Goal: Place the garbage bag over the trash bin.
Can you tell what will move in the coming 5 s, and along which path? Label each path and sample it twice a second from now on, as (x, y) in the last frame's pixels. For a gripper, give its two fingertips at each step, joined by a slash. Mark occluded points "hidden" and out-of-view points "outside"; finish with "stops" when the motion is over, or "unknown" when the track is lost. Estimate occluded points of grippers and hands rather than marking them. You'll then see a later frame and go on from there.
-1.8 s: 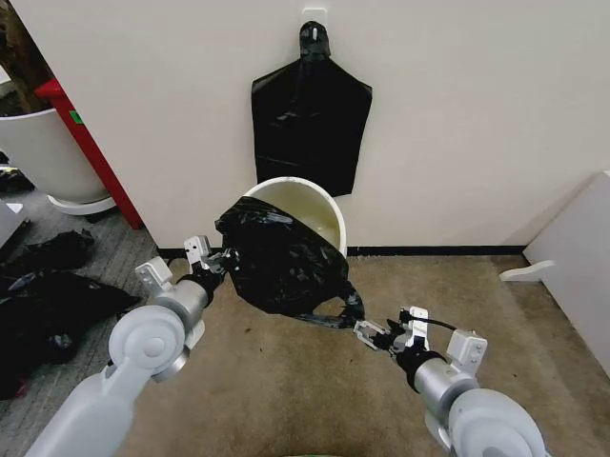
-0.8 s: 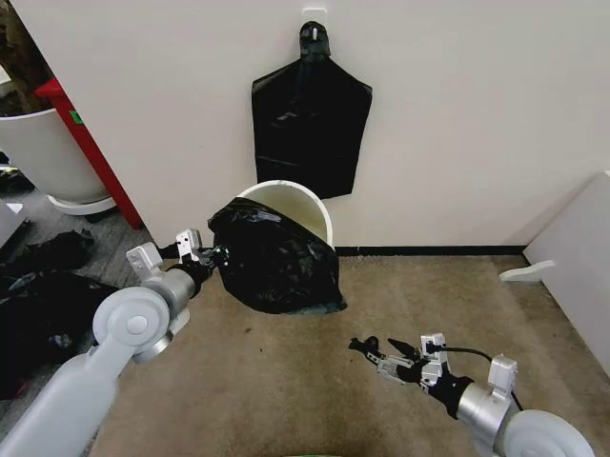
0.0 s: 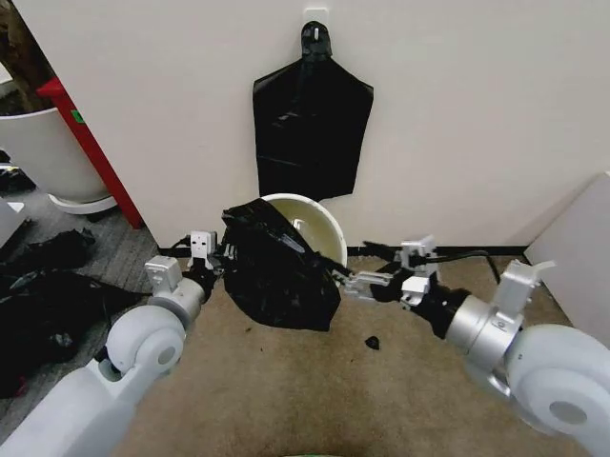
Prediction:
black garbage bag: (279, 268) (281, 264) (288, 269) (293, 274) (297, 275) (301, 276) (308, 285) (316, 289) (320, 293) (323, 295) (317, 290)
green trash bin with white rim: (289, 257) (295, 254) (300, 259) (303, 266) (304, 272) (304, 279) (308, 289) (314, 294) (318, 298) (322, 300) (316, 293)
robot's left gripper: (238, 232)/(238, 232) (243, 226)/(244, 226) (250, 228)/(250, 228) (252, 233)/(253, 233) (252, 234)/(252, 234) (251, 242)/(252, 242) (260, 252)/(260, 252) (264, 252)/(264, 253) (268, 250)/(268, 250) (274, 251)/(274, 251) (268, 248)/(268, 248)
robot's right gripper: (360, 244)/(326, 259) (334, 261)/(301, 276) (341, 257)/(312, 266) (329, 258)/(317, 261) (322, 261)/(322, 261) (346, 247)/(345, 247) (361, 237)/(361, 237) (374, 240)/(374, 240) (376, 253)/(376, 253) (380, 251)/(379, 251) (386, 246)/(377, 250)

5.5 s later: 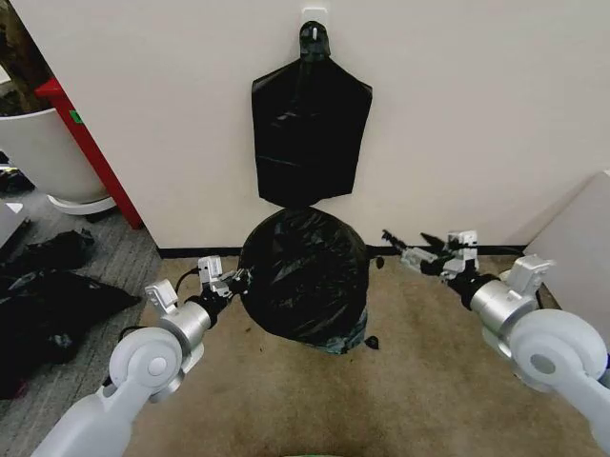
black garbage bag: (305, 279) (303, 280) (303, 281) (306, 284) (312, 293) (318, 291) (323, 299) (326, 301) (328, 299) (329, 299) (317, 297)
green trash bin with white rim: (305, 281) (303, 283) (303, 284) (306, 288) (312, 297) (318, 297) (323, 305) (326, 305) (328, 303) (329, 303) (318, 303)
robot's left gripper: (256, 262)/(256, 262) (249, 268)/(249, 268) (259, 260)/(260, 260) (259, 258)/(260, 258) (263, 264)/(264, 264) (266, 260)/(267, 260) (269, 263)/(270, 263) (271, 264)/(271, 264) (270, 260)/(270, 260) (272, 260)/(272, 260) (263, 265)/(263, 265)
robot's right gripper: (423, 230)/(394, 233) (394, 222)/(357, 232) (327, 247)/(311, 252) (310, 266)/(310, 267) (313, 271)/(313, 271) (313, 281)/(313, 281) (315, 285)/(315, 285) (319, 287)/(319, 287) (322, 289)/(322, 289) (321, 289)/(321, 289) (320, 282)/(308, 283)

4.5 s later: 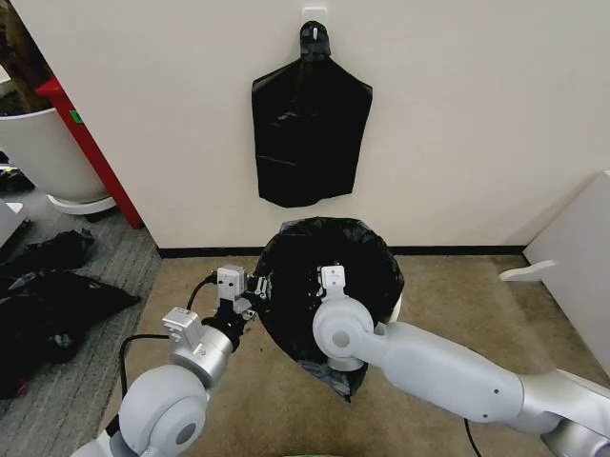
black garbage bag: (329, 299) (317, 297) (298, 297) (291, 270) (287, 253) (288, 254) (290, 254) (291, 255) (295, 256) (297, 259) (303, 262)
green trash bin with white rim: (329, 303) (318, 303) (299, 298) (292, 272) (287, 257) (289, 257) (290, 257) (290, 257) (291, 257) (295, 260) (301, 264)
robot's left gripper: (272, 260)/(272, 260) (263, 265)/(263, 265) (253, 274)/(254, 274) (240, 255)/(240, 255) (239, 238)/(240, 238) (241, 239)/(241, 239) (246, 246)/(246, 246) (246, 252)/(246, 252) (244, 253)/(244, 253) (250, 250)/(250, 250) (259, 262)/(259, 262)
robot's right gripper: (321, 289)/(321, 289) (320, 282)/(308, 283) (310, 263)/(275, 265) (342, 257)/(304, 258) (344, 284)/(310, 271) (334, 286)/(316, 278) (331, 277)/(331, 277) (344, 273)/(344, 273) (361, 282)/(361, 282) (355, 291)/(354, 291) (363, 287)/(363, 287)

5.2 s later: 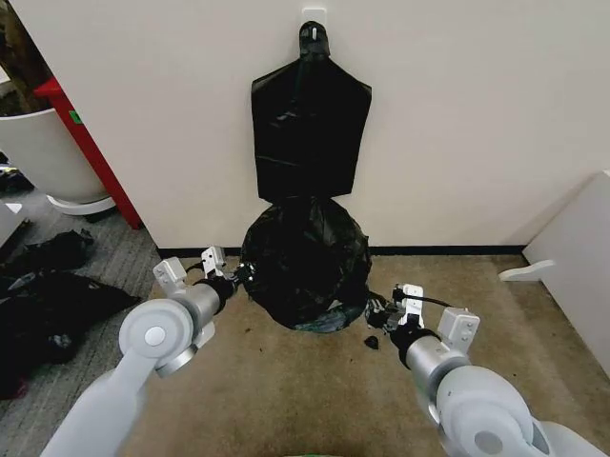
black garbage bag: (305, 264) (296, 266) (295, 268) (301, 273) (306, 280) (305, 278) (309, 279) (315, 280) (319, 282) (313, 285) (301, 287)
green trash bin with white rim: (304, 266) (296, 268) (295, 271) (301, 277) (306, 283) (305, 282) (309, 283) (315, 284) (319, 286) (313, 289) (301, 290)
robot's left gripper: (258, 262)/(258, 261) (243, 257)/(244, 256) (243, 256)/(244, 256) (258, 252)/(258, 252) (257, 254)/(257, 254) (256, 253)/(256, 253) (257, 253)/(258, 253) (262, 252)/(263, 252) (265, 254)/(265, 254) (264, 256)/(264, 256) (249, 258)/(249, 258)
robot's right gripper: (366, 292)/(362, 291) (386, 294)/(360, 291) (365, 240)/(326, 248) (284, 254)/(256, 267) (285, 252)/(279, 254) (299, 251)/(299, 251) (312, 250)/(312, 250) (322, 260)/(321, 260) (324, 265)/(323, 265) (322, 268)/(322, 268) (308, 271)/(291, 274)

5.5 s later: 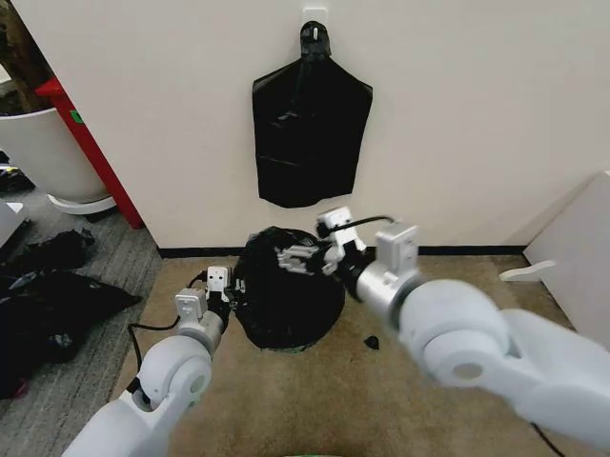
black garbage bag: (289, 288) (293, 291) (298, 294) (306, 298) (316, 303) (321, 302) (323, 300) (320, 301) (316, 307) stops
green trash bin with white rim: (289, 292) (293, 294) (298, 297) (305, 301) (314, 306) (318, 307) (319, 304) (316, 304) (315, 311) (318, 309) (320, 308)
robot's left gripper: (243, 270)/(243, 270) (247, 267)/(247, 267) (249, 267)/(250, 267) (254, 271)/(255, 271) (268, 274)/(268, 274) (269, 272)/(270, 272) (270, 271)/(271, 271) (264, 277)/(264, 277) (263, 297)/(264, 297) (264, 288)/(264, 288) (274, 287)/(274, 287)
robot's right gripper: (322, 221)/(281, 239) (340, 240)/(307, 253) (335, 245)/(323, 250) (334, 244)/(334, 244) (346, 242)/(346, 242) (362, 240)/(362, 240) (368, 244)/(364, 245) (388, 238)/(367, 243) (425, 204)/(388, 205) (407, 222)/(364, 230) (354, 273)/(321, 286)

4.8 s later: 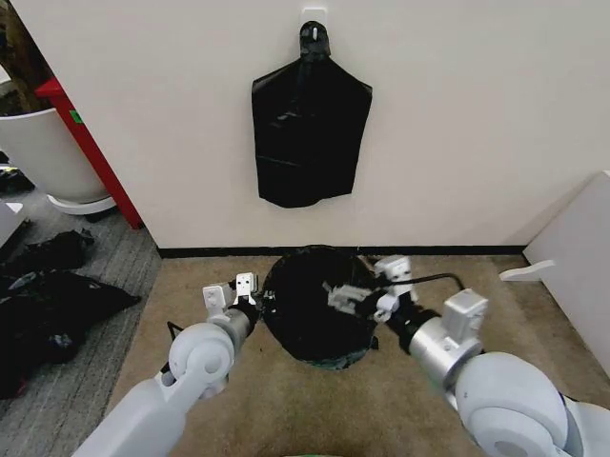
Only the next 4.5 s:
black garbage bag: (319, 306) (321, 306) (325, 306) (328, 304) (327, 298) (324, 295) (323, 295) (325, 294) (325, 295) (315, 299)
green trash bin with white rim: (319, 308) (321, 308) (324, 308) (326, 307) (326, 300) (323, 298) (322, 298) (324, 297) (324, 298) (315, 302)
robot's left gripper: (274, 288)/(274, 288) (275, 285)/(275, 285) (275, 285)/(275, 285) (277, 283)/(277, 283) (273, 274)/(273, 274) (269, 272)/(270, 272) (272, 275)/(272, 275) (271, 271)/(271, 271) (270, 271)/(270, 271) (264, 275)/(264, 275)
robot's right gripper: (365, 253)/(325, 266) (339, 286)/(319, 290) (319, 296)/(319, 296) (324, 300)/(324, 300) (332, 308)/(332, 308) (327, 298)/(327, 298) (301, 285)/(301, 285) (317, 297)/(317, 297) (329, 295)/(329, 295) (308, 292)/(308, 292)

